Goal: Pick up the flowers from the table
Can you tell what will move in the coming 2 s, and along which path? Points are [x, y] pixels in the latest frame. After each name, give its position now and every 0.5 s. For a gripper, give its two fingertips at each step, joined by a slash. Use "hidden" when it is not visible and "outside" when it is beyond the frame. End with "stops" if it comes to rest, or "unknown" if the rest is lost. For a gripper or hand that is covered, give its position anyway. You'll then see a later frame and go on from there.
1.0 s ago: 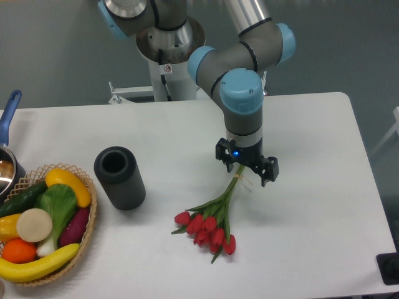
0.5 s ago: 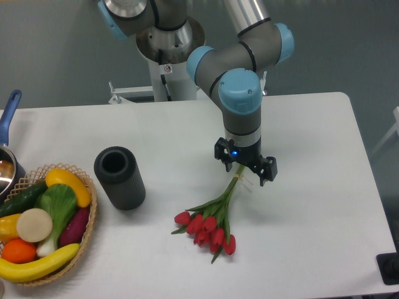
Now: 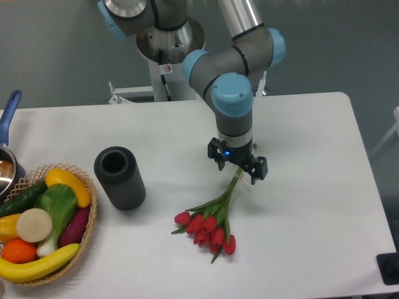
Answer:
gripper: [252, 181]/[222, 168] [245, 183]/[217, 169] [243, 186]/[216, 172] [240, 195]/[214, 179] [227, 191]/[222, 188]

